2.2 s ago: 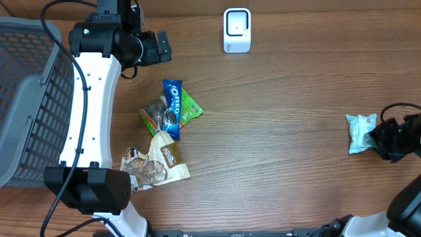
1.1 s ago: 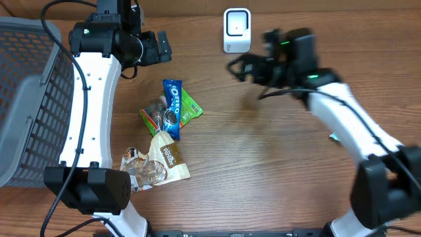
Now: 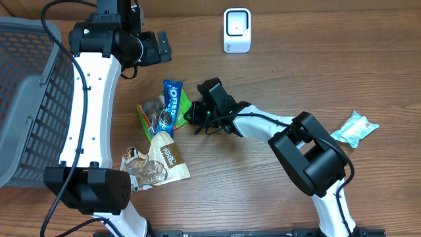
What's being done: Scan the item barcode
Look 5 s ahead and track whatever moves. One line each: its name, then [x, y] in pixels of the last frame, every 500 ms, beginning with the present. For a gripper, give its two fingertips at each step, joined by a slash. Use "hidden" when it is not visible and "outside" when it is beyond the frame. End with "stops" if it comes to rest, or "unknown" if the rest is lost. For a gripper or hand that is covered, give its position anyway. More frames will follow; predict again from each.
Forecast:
blue Oreo pack: [169, 109] [195, 113] [218, 123] [225, 130] [225, 132] [247, 128] [283, 118] [286, 125] [276, 132] [272, 136] [276, 134]
green snack bag: [165, 114] [194, 119] [221, 131] [224, 138] stops
robot's right gripper: [185, 116]/[190, 117] [219, 112]/[219, 112] [235, 126]/[235, 126] [223, 107]/[249, 105] [219, 135]/[233, 137] [229, 142]/[230, 142] [283, 124]/[285, 125] [288, 141]/[289, 141] [260, 149]/[268, 145] [260, 133]/[269, 128] [273, 130]/[279, 127]

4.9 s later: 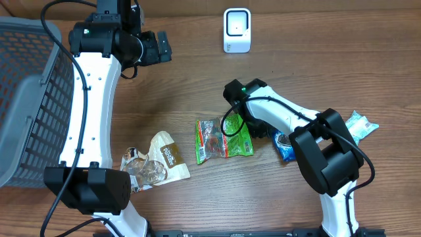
blue Oreo pack: [276, 134] [278, 136] [259, 127] [268, 132] [274, 134] [274, 134] [273, 134] [271, 134] [266, 136] [268, 139] [275, 140]
robot's right gripper: [272, 131]/[279, 127] [273, 133]/[274, 133] [256, 116]/[256, 116] [266, 126]/[275, 128] [284, 101]/[314, 106] [288, 86]/[320, 89] [299, 134]/[299, 134] [273, 157]/[273, 157] [261, 123]/[283, 122] [269, 110]/[286, 113] [289, 122]/[291, 123]

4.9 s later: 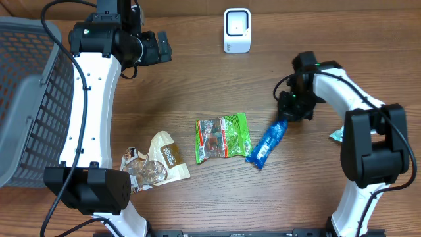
blue Oreo pack: [270, 141] [295, 139] [295, 139] [294, 140] [287, 136] [275, 115] [275, 115] [271, 114] [267, 113] [271, 117] [269, 97]
robot's right gripper: [281, 120]/[283, 120] [303, 117]/[316, 124] [303, 118]/[316, 123] [299, 143]/[307, 145] [284, 160]/[293, 160] [274, 129]/[282, 131] [287, 96]/[308, 96] [290, 103]/[304, 104] [285, 102]/[290, 102] [289, 108]/[289, 108] [293, 80]/[293, 80]

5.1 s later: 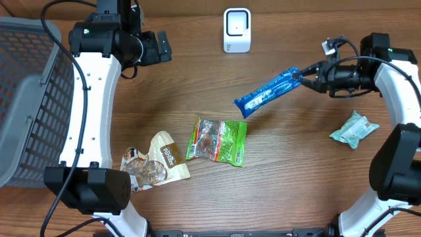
blue Oreo pack: [268, 92] [262, 67] [244, 35] [236, 15] [236, 10] [237, 10] hidden [238, 9] [224, 14] [229, 14] [231, 14]
robot's right gripper: [293, 77]/[293, 77] [292, 51]/[292, 51] [252, 24]/[252, 24] [244, 3]/[244, 3] outside outside outside [229, 15]/[229, 15] [215, 26]/[215, 26] [217, 25]/[217, 25] [222, 18]/[222, 18]

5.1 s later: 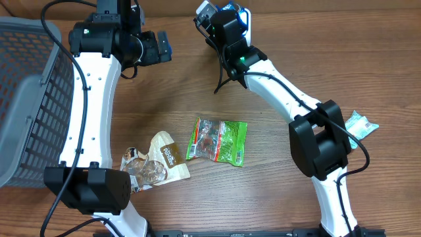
blue Oreo pack: [232, 14] hidden hidden [261, 19] [334, 86] [342, 101] [338, 104] stops
robot's right gripper: [222, 19]/[222, 19] [225, 26]/[225, 26] [224, 16]/[224, 16] [287, 2]/[287, 2] [358, 71]/[359, 71] [347, 74]/[366, 85] [311, 54]/[331, 61] [231, 98]/[250, 102] [201, 128]/[216, 131] [209, 125]/[228, 115] [216, 134]/[224, 112]

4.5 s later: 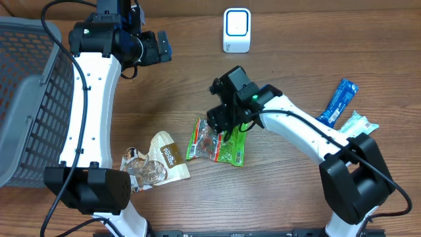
green snack bag: [218, 141] [218, 141] [218, 142] [230, 143] [245, 142] [241, 142] [237, 154] [248, 98] [254, 85] [264, 92] [268, 103]
robot's right gripper: [209, 125]/[228, 115] [216, 134]/[224, 112] [223, 129]/[226, 122] [235, 139]/[244, 135] [257, 139]/[283, 138] [239, 123]/[258, 115] [240, 141]/[240, 140] [258, 77]/[258, 77] [258, 77]/[258, 77] [263, 82]/[263, 82] [270, 91]/[270, 91]

